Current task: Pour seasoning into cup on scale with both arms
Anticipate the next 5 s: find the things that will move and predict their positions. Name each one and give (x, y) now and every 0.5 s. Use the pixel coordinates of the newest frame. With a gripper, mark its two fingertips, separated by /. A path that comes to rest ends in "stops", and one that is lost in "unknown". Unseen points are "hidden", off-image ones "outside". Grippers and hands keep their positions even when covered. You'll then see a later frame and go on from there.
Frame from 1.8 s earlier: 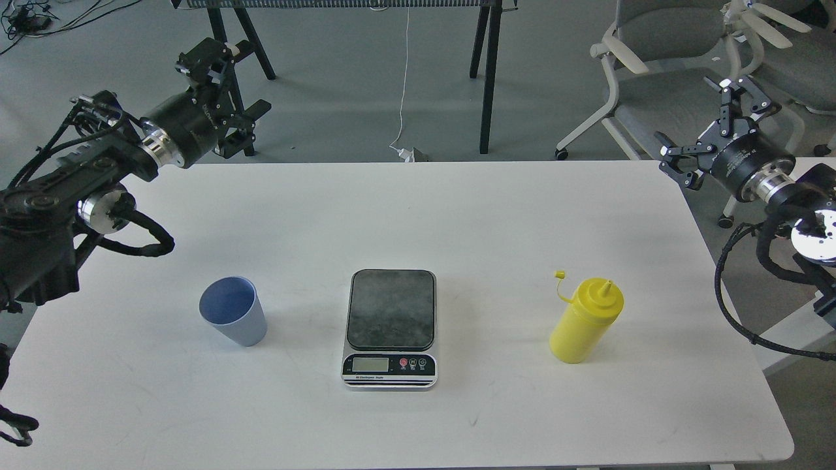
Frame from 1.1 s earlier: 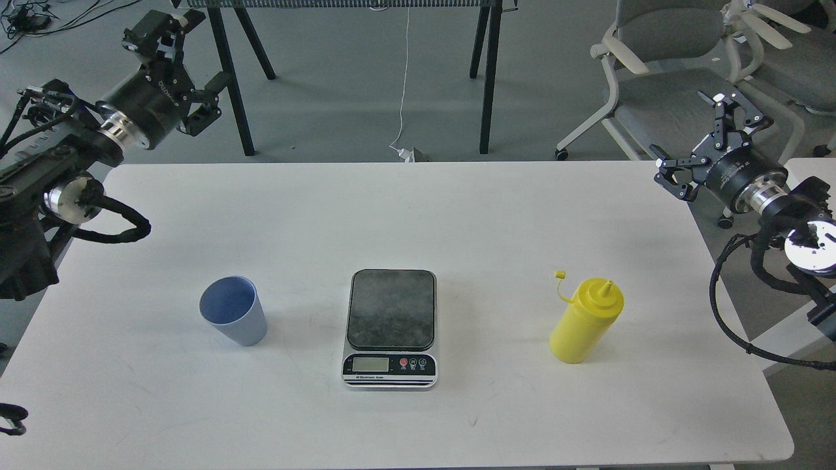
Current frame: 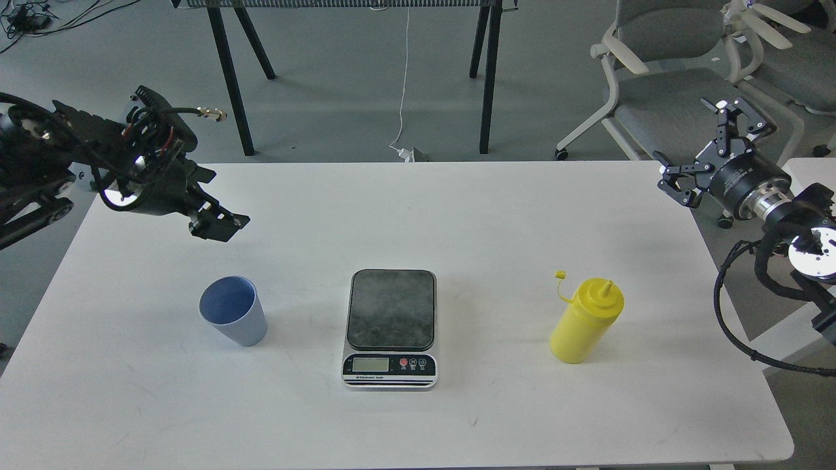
blue plastic cup: (234, 311) (234, 311) (234, 311) (234, 311) (234, 310) (234, 309) (234, 308) (237, 301) (278, 279) (319, 256) (358, 257)
robot's left gripper: (241, 234)/(212, 190) (219, 274)/(193, 230) (218, 295)/(193, 253) (238, 307)/(215, 269) (238, 302)/(219, 271) (232, 298)/(221, 281) (227, 292)/(225, 289) (225, 288)/(223, 285) (226, 256)/(225, 253) (292, 231)/(291, 227) (362, 240)/(361, 237)
robot's right gripper: (706, 101)/(662, 150) (703, 114)/(659, 161) (701, 118)/(658, 165) (701, 123)/(659, 170) (703, 127)/(661, 174) (705, 129)/(663, 176) (705, 134)/(664, 180) stops

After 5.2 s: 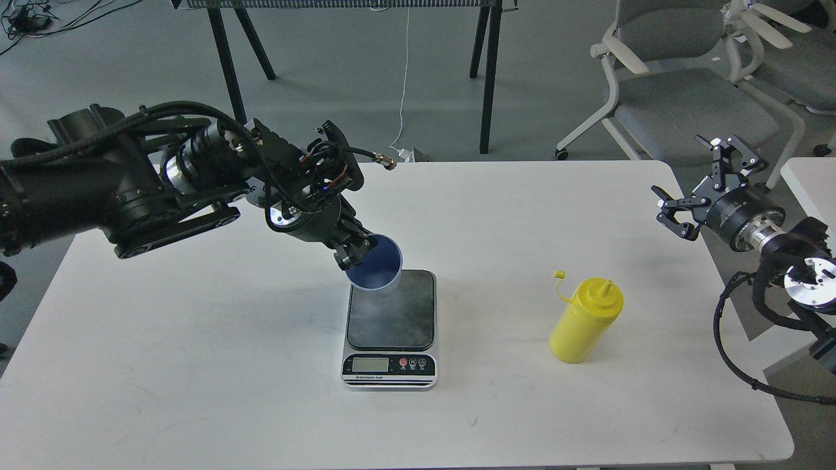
blue plastic cup: (374, 264) (389, 278) (390, 287) stops
robot's left gripper: (372, 249)/(371, 245) (389, 262)/(387, 258) (381, 273)/(380, 269) (398, 282)/(390, 257) (414, 268)/(391, 227) (402, 141)/(363, 119) (169, 81)/(144, 113) (161, 76)/(150, 118) (173, 95)/(161, 136) (221, 105)/(209, 145) (220, 122)/(207, 161)
robot's right gripper: (701, 138)/(660, 183) (702, 144)/(661, 189) (706, 147)/(665, 191) (707, 150)/(666, 195) (707, 152)/(665, 196) (704, 121)/(661, 168) (668, 69)/(624, 122) outside/(627, 25) outside outside/(808, 252) (735, 347)/(674, 342)

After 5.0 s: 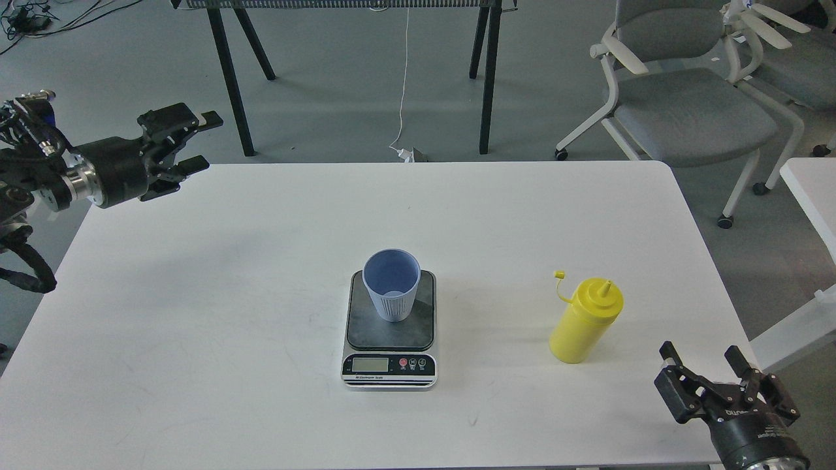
yellow squeeze bottle: (585, 320) (585, 320) (585, 320) (585, 320) (585, 320) (590, 273) (597, 210) (572, 39) (430, 74) (407, 123) (383, 174)
robot's left gripper: (220, 122)/(207, 161) (222, 127)/(209, 166) (220, 141)/(207, 180) (221, 148)/(208, 186) (220, 149)/(208, 188) (222, 159)/(208, 197) (223, 161)/(210, 199) (233, 163)/(220, 201) (243, 165)/(230, 202) stops
robot's right gripper: (740, 346)/(680, 339) (664, 348)/(608, 348) (627, 348)/(573, 352) (621, 327)/(567, 331) (617, 308)/(563, 313) (574, 289)/(558, 292) (592, 187)/(591, 187) (544, 10)/(544, 12) (400, 80)/(401, 81) (386, 140)/(387, 140) (365, 188)/(367, 188)

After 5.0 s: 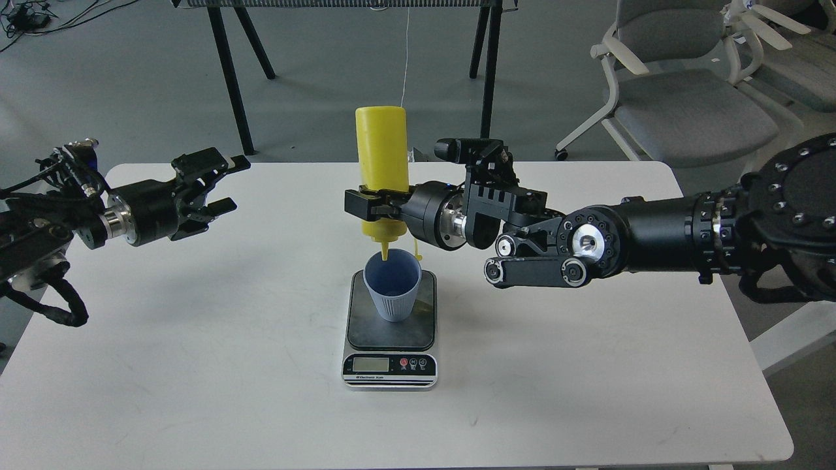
yellow squeeze bottle: (383, 175) (386, 123) (529, 10) (619, 91) (575, 224) (574, 270) (568, 290) (558, 298) (561, 308) (559, 313) (559, 315)
robot's left gripper: (249, 165)/(236, 203) (248, 166)/(235, 203) (247, 166)/(233, 203) (255, 167)/(242, 204) (254, 168)/(241, 205) (254, 174)/(241, 211) (256, 176)/(242, 213) (255, 178)/(242, 215) (255, 180)/(242, 217) (260, 181)/(246, 218) (260, 187)/(246, 223)
robot's right gripper: (366, 189)/(367, 189) (360, 128)/(361, 128) outside (615, 63)/(614, 63) (565, 201)/(563, 201) (570, 238)/(568, 239) (563, 257)/(559, 259) (557, 264)/(544, 268) (576, 275)/(537, 286) (586, 287)/(536, 302) (599, 317)/(548, 334)

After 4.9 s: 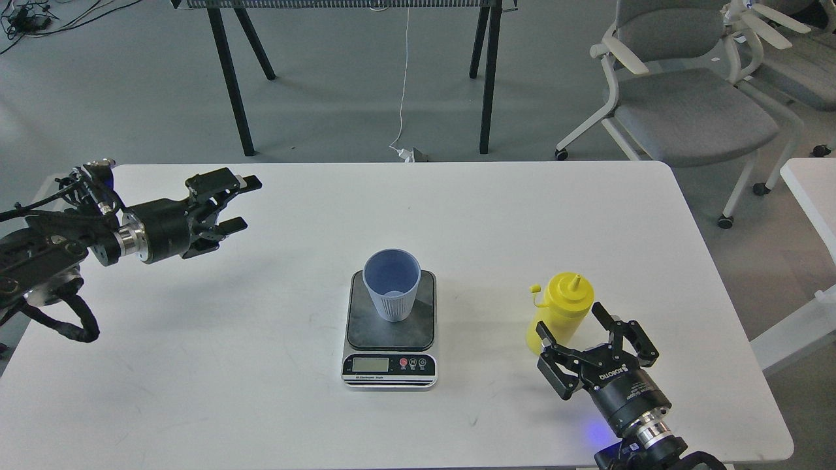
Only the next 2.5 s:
robot's left gripper: (260, 186)/(246, 222) (260, 187)/(246, 223) (261, 185)/(248, 221) (262, 183)/(249, 220) (254, 161)/(246, 201) (234, 121)/(237, 167)
robot's right gripper: (597, 306)/(545, 322) (632, 352)/(579, 371) (717, 320)/(654, 339) (729, 140)/(657, 168) (662, 102)/(601, 135) (632, 100)/(574, 133)

